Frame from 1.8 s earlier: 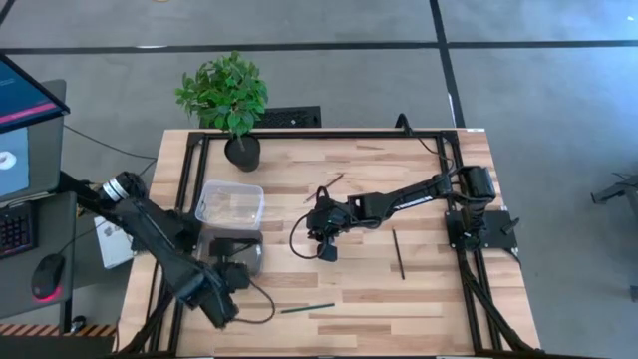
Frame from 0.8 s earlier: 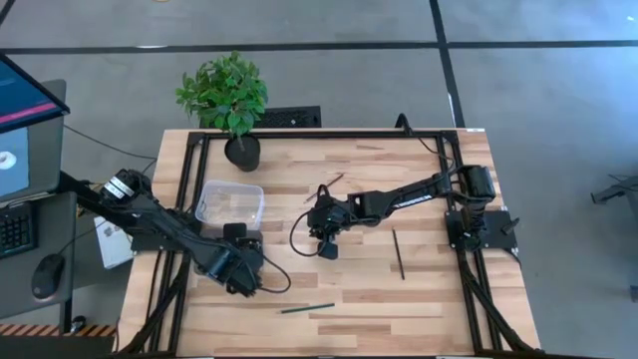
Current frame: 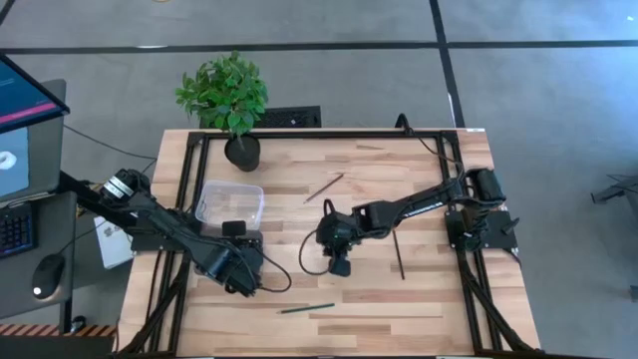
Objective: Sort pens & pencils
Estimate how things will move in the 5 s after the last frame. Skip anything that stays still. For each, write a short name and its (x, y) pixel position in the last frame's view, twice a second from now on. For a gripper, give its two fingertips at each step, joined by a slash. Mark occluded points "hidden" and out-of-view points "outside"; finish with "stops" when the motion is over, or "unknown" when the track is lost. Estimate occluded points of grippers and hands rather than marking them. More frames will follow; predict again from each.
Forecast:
robot's left gripper: (245, 250)/(245, 255) (263, 267)/(262, 280) (283, 288)/(280, 303) (281, 290)/(280, 305) (284, 294)/(283, 309) (282, 294)/(282, 309) (284, 298)/(283, 312) stops
robot's right gripper: (323, 257)/(323, 253) (333, 286)/(333, 282) (333, 298)/(332, 294) (335, 309)/(334, 305) (331, 309)/(330, 305) (329, 305)/(328, 298) (332, 314)/(330, 298) (333, 308)/(331, 296) (334, 306)/(333, 298) (333, 308)/(333, 299) (333, 312)/(332, 304)

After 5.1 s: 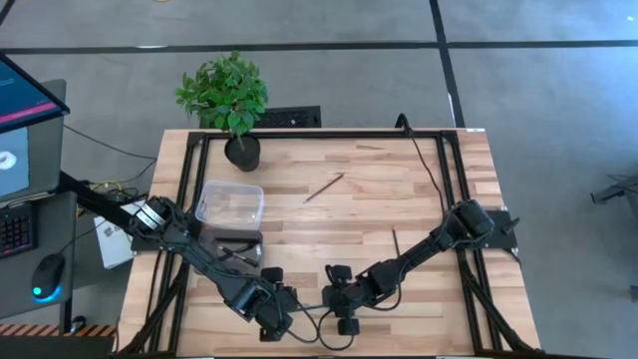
green pencil: (307, 308) (307, 308) (307, 308) (307, 308) (302, 328) (296, 356) stops
robot's left gripper: (285, 299)/(284, 313) (284, 298)/(284, 313) (284, 298)/(283, 312) (284, 298)/(283, 312) (284, 298)/(284, 312) (283, 298)/(284, 312) (283, 298)/(284, 312) (284, 302)/(282, 316) (283, 304)/(280, 318) (287, 300)/(284, 315) (295, 311)/(290, 326)

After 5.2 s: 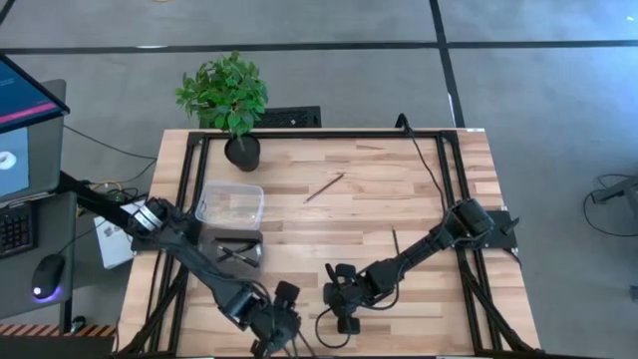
robot's left gripper: (296, 318)/(289, 334) (295, 353)/outside outside outside outside outside outside outside outside stops
robot's right gripper: (335, 303)/(335, 301) (332, 299)/(332, 298) (327, 300)/(328, 298) (323, 300)/(323, 298) stops

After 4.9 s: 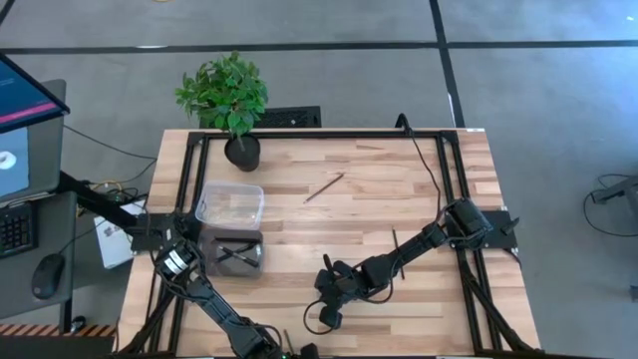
green pencil: (293, 357) (291, 357) (277, 357) (260, 335) hidden hidden hidden hidden (230, 209) (232, 216) (232, 217)
robot's left gripper: outside outside outside (273, 335)/(272, 335) (257, 256)/(257, 256) (247, 205)/(247, 206) (252, 199)/(252, 200) (247, 206)/(247, 206) (245, 208)/(245, 209) (243, 201)/(244, 210) (273, 185)/(276, 194)
robot's right gripper: (319, 300)/(320, 299) (319, 300)/(320, 299) (319, 299)/(319, 298) (319, 300)/(320, 299) (315, 290)/(316, 288) (311, 277)/(311, 275) (312, 272)/(313, 270) (313, 270)/(314, 268) (315, 270)/(315, 268) (320, 268)/(320, 266) (331, 226)/(331, 224)

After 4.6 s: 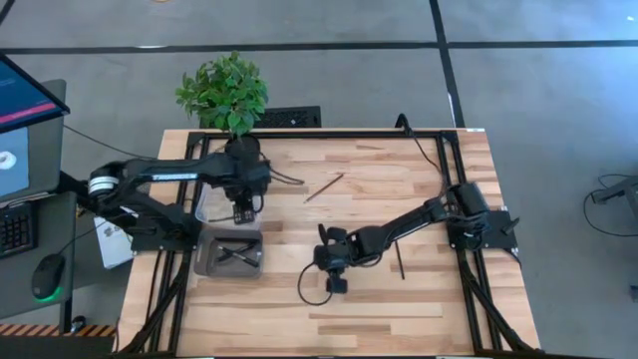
robot's left gripper: (246, 197)/(247, 207) (278, 183)/(281, 193) (292, 179)/(295, 188) (307, 183)/(311, 192) (313, 178)/(317, 187) (313, 181)/(317, 190) (315, 179)/(320, 188) (301, 173)/(306, 181) (304, 179)/(309, 187) stops
robot's right gripper: (322, 265)/(322, 263) (334, 214)/(334, 212) (343, 187)/(342, 185) (343, 182)/(342, 179) (342, 179)/(340, 173) (339, 172)/(337, 166) (341, 170)/(340, 164) (336, 175)/(334, 169) (340, 179)/(338, 174) stops

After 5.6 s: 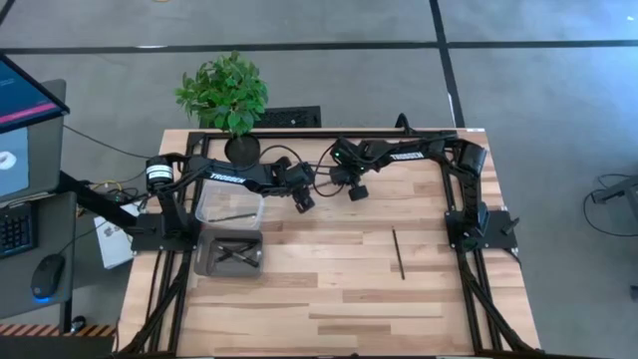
red pencil: (320, 185) (319, 198) (318, 209) (316, 218) stops
robot's left gripper: (302, 180)/(306, 188) (304, 193)/(308, 201) (302, 207)/(305, 215) (297, 217)/(300, 225) (290, 218)/(293, 227) (284, 220)/(287, 229) (285, 221)/(287, 229) (285, 224)/(285, 225) stops
robot's right gripper: (342, 181)/(342, 180) (339, 196)/(339, 194) (339, 211)/(338, 209) (336, 220)/(336, 219) (335, 221)/(334, 219) (334, 220)/(333, 219) stops

